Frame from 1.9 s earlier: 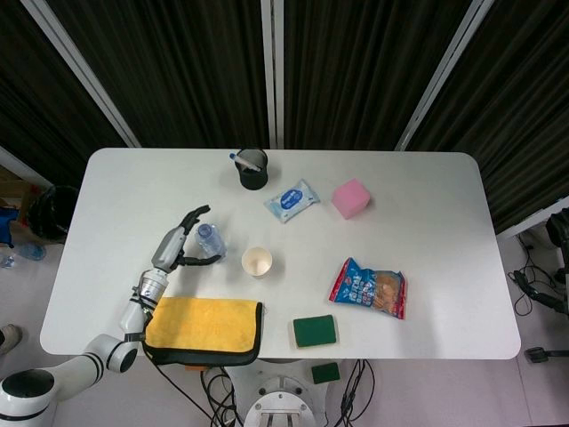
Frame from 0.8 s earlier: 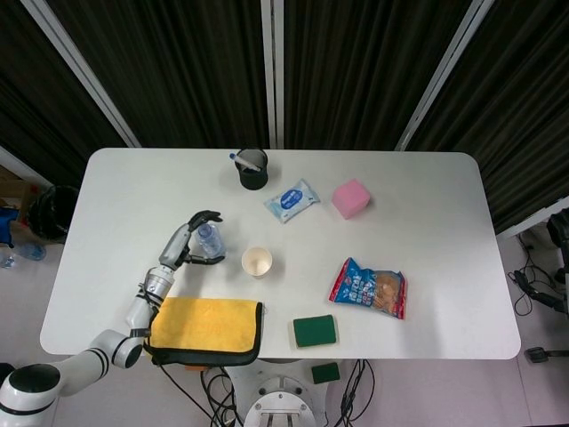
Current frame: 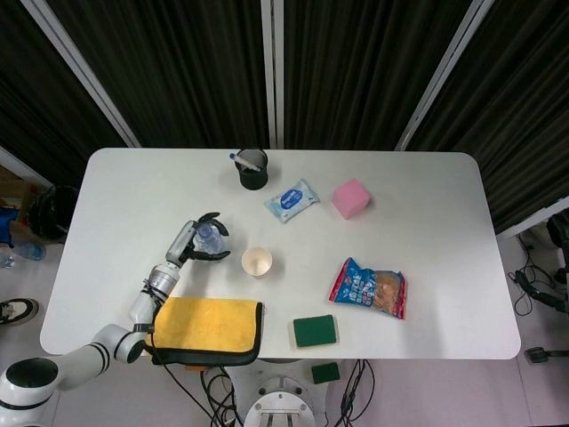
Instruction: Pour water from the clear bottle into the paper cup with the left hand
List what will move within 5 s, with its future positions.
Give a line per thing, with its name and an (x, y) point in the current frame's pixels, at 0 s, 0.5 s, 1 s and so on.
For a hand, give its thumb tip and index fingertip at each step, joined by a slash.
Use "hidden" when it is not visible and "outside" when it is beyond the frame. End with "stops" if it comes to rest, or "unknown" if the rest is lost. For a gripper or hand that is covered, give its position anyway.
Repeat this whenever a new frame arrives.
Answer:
left robot hand: (230, 253)/(220, 213) (228, 245)/(223, 220) (227, 241)/(218, 226) (229, 244)/(220, 228) (229, 246)/(223, 231) (223, 253)/(226, 233) (222, 254)/(229, 234) (222, 255)/(233, 235) stops

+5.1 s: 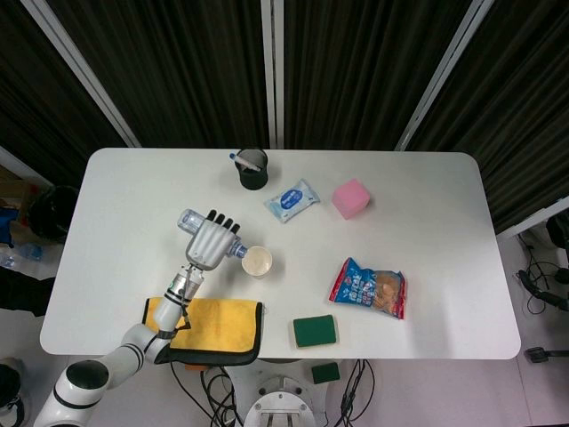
clear plastic water bottle: (210, 232) (211, 233) (212, 234) (214, 238) (201, 233) (185, 231) stops
left robot hand: (223, 254)/(236, 234) (224, 254)/(236, 235) (225, 254)/(237, 234) (234, 252)/(236, 232) (223, 233)/(214, 222) (204, 225)/(194, 218) (204, 226)/(196, 219) (204, 228)/(201, 213) (202, 234)/(187, 197) (182, 241)/(164, 201) (155, 269)/(138, 224)
right robot hand: (519, 271)/(549, 223) (519, 271)/(549, 223) (519, 271)/(549, 223) (519, 271)/(549, 223) (513, 271)/(545, 221) (509, 272)/(540, 218) (512, 273)/(543, 220) (511, 274)/(543, 220) (511, 274)/(543, 220) (508, 273)/(539, 218) (497, 284)/(521, 230)

